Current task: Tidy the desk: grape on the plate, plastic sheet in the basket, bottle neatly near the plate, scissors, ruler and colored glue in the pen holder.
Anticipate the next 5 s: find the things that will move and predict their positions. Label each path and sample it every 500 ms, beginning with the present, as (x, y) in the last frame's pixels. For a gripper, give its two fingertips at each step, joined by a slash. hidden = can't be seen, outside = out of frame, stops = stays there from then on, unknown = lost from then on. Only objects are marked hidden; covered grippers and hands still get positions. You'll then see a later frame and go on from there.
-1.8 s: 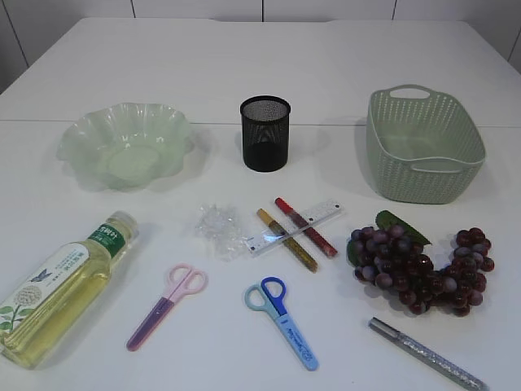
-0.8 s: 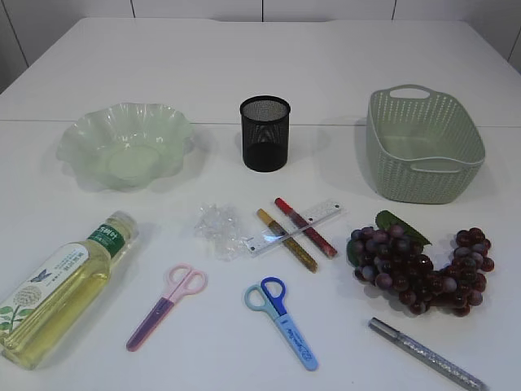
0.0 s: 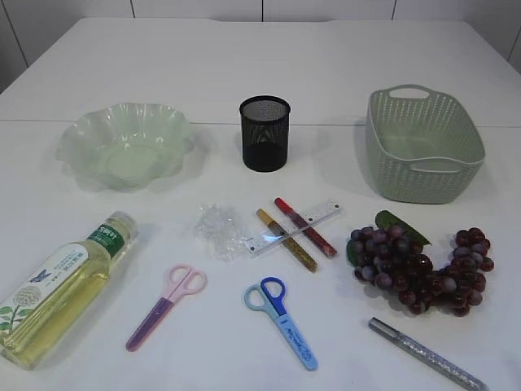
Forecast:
bunch of purple grapes: (421, 266) (421, 266) (421, 266) (421, 266) (421, 266) (422, 266) (419, 266) (417, 253) (408, 227) (380, 148) (329, 83)
robot's left gripper: outside outside outside outside outside outside outside outside outside outside outside/(2, 214)
robot's right gripper: outside outside (474, 211)/(519, 191) (383, 258)/(415, 234) (391, 277)/(418, 247) (390, 293)/(417, 265) (392, 288)/(410, 270) (398, 276)/(409, 266) (403, 228)/(415, 219) (386, 142)/(401, 136) outside

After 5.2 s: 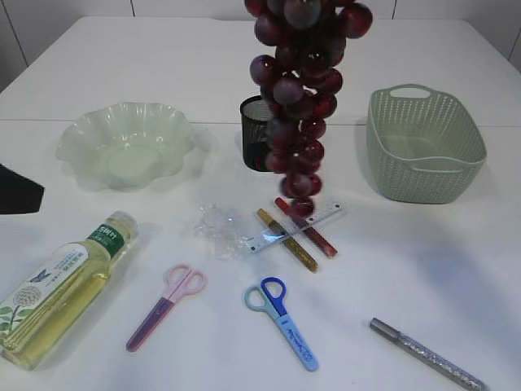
bunch of purple grapes: (303, 69) (302, 65) (298, 64) (299, 57) (290, 51) (296, 51) (292, 46) (260, 40) (210, 67) (160, 62) (95, 56)
robot's left gripper: (0, 194)/(36, 199) (116, 102)/(143, 113) (201, 66)/(233, 76) (269, 45)/(306, 55) (321, 49)/(364, 59) (331, 42)/(356, 49) (331, 43)/(341, 46) (295, 32)/(304, 34) (230, 2)/(237, 3) outside outside
robot's right gripper: outside outside outside outside outside outside outside outside outside (438, 90)/(487, 75) (444, 154)/(490, 136)

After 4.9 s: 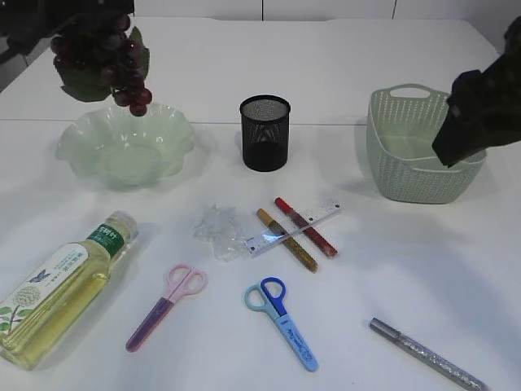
bunch of purple grapes: (102, 57) (72, 54) (55, 18) (110, 88) (124, 119) (130, 118) (135, 117) stops
robot's left gripper: outside outside outside (123, 59)/(130, 59) (120, 87)/(148, 85) (132, 63)/(158, 64) (113, 97)/(140, 101) (56, 83)/(84, 85) outside/(18, 145) outside outside
robot's right gripper: (444, 154)/(491, 136) (437, 160)/(482, 143) (414, 167)/(458, 152) (413, 167)/(457, 152) (411, 171)/(455, 156) (412, 172)/(455, 158) (419, 183)/(463, 168) (421, 201)/(466, 187) (419, 195)/(464, 184) (419, 195)/(465, 184) (327, 199)/(371, 185)

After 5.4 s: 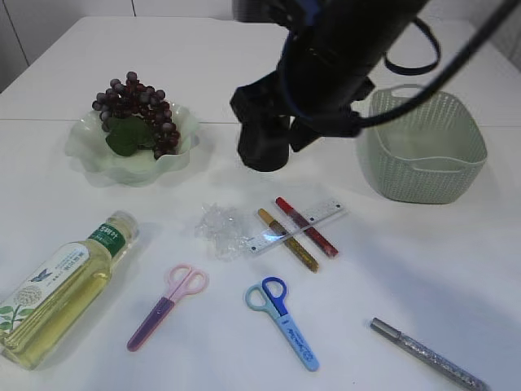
crumpled clear plastic sheet: (221, 232) (221, 232) (221, 232) (221, 232) (223, 233) (221, 232) (213, 218) (246, 156) (328, 91) (434, 81) (400, 134)
robot's right gripper: (250, 159)/(291, 148) (204, 171)/(244, 160) (207, 202)/(245, 190) (204, 212)/(242, 202) (203, 228)/(239, 218) (216, 231)/(232, 227) (226, 221)/(227, 220) (234, 169)/(235, 169) (356, 90)/(357, 90) (450, 84)/(451, 85) (427, 82)/(468, 87)

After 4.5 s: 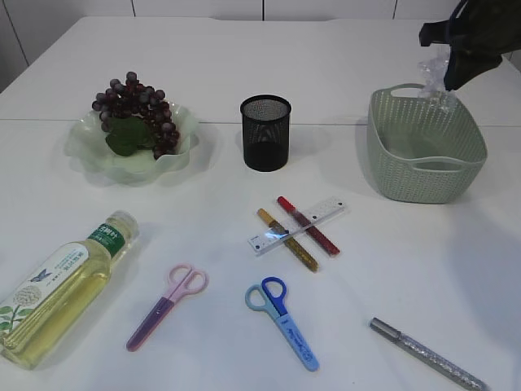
crumpled clear plastic sheet: (437, 81) (399, 136) stops
robot's left gripper: outside outside outside outside outside/(24, 234) (13, 244)/(50, 265) (29, 237)/(66, 258) (41, 250)/(76, 269) (50, 265)/(83, 284) (52, 279)/(85, 298) (54, 280)/(79, 295)
robot's right gripper: (451, 84)/(453, 85) (427, 82)/(468, 87) (419, 106)/(462, 107) (406, 149)/(452, 142) (462, 206)/(512, 196) (496, 209)/outside (499, 208)/outside (501, 208)/outside (501, 208)/outside (500, 207)/outside (498, 203)/outside

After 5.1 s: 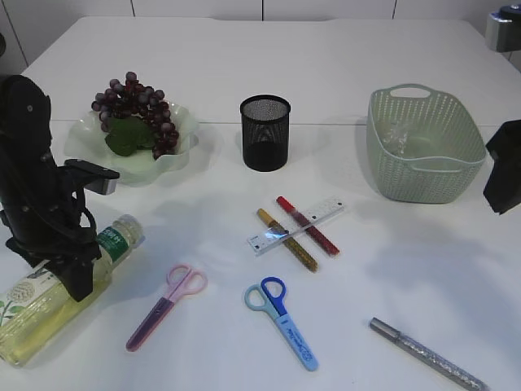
bottle of yellow tea: (61, 292) (71, 293) (78, 278) (57, 262) (37, 216) (47, 149) (71, 138) (97, 143) (122, 147) (134, 158) (138, 165)
robot's left gripper: (55, 281)/(79, 295) (69, 283)/(95, 294) (82, 278)/(109, 285) (56, 250)/(86, 259) (25, 209)/(59, 219) (37, 141)/(75, 149) (77, 107)/(111, 115) (84, 112)/(117, 118) (120, 138)/(149, 144) (133, 163)/(160, 170) (135, 165)/(163, 172)
robot's right gripper: (498, 203)/outside (498, 203)/outside (498, 203)/outside (495, 203)/outside (486, 204)/outside (478, 202)/outside (475, 197)/outside (472, 193)/outside (473, 195)/outside stops

